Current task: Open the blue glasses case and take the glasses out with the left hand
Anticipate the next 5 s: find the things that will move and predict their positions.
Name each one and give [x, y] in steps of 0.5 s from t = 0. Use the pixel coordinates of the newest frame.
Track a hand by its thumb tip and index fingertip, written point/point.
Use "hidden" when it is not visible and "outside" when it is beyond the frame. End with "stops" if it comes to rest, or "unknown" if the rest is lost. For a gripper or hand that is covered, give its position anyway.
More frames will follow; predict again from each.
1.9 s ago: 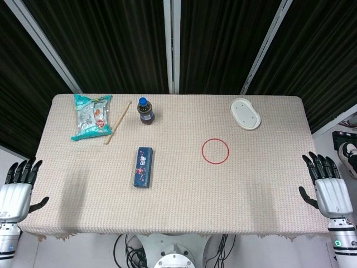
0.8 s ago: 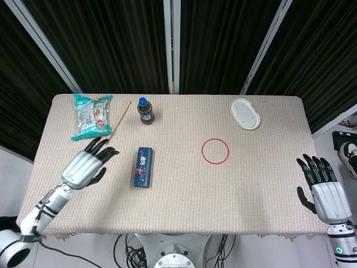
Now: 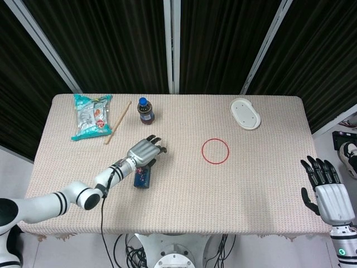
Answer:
blue glasses case: [143, 167] [136, 169] [133, 171] [133, 172] [133, 172] [132, 170] [132, 168] [134, 167] [135, 163] stops
left robot hand: [150, 165]/[166, 151] [129, 162]/[140, 150] [121, 171]/[134, 152] [127, 178]/[139, 157] [130, 179]/[141, 161] [128, 177]/[138, 162] [127, 176]/[138, 159] [127, 175]/[138, 157] [123, 166]/[135, 146] [128, 165]/[139, 146] [141, 177]/[153, 161]

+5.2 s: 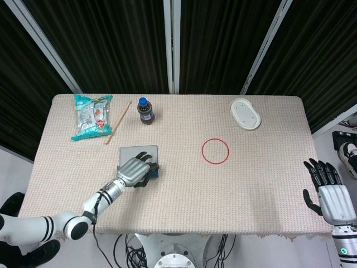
blue glasses case: [138, 162] [143, 173] [143, 175] [148, 177] [158, 182] [168, 187] [168, 187] [159, 186] [143, 180] stops
wire-rimmed glasses: hidden [137, 181] [136, 182] [139, 182] [149, 181] [160, 181] [160, 181] [154, 178] [144, 170] stops
left robot hand: [145, 183]/[158, 169] [138, 195]/[151, 182] [119, 185]/[130, 170] [119, 177]/[128, 161] [137, 179]/[149, 161] [148, 186]/[164, 160] [149, 191]/[164, 164] [141, 182]/[154, 156] [136, 166]/[145, 144] [143, 170]/[151, 158] [143, 167]/[149, 159]

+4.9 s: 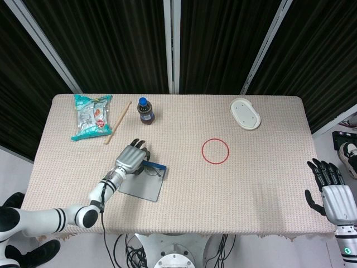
blue glasses case: [143, 180] [142, 180] [147, 174] [154, 167] [154, 165] [154, 163] [155, 162] [155, 162] [155, 162] [153, 163] [152, 164]
wire-rimmed glasses: [144, 170] [143, 170] [148, 164] [154, 159] [147, 176] [146, 180] [146, 180] [146, 180] [145, 180] [140, 182] [133, 189]
left robot hand: [143, 167]/[149, 159] [143, 166]/[148, 160] [148, 160]/[152, 154] [152, 155]/[156, 147] [153, 152]/[157, 146] [152, 155]/[159, 140] [146, 169]/[153, 155] [144, 179]/[149, 171] [145, 180]/[148, 175] [140, 181]/[141, 177] [131, 190]/[135, 180]

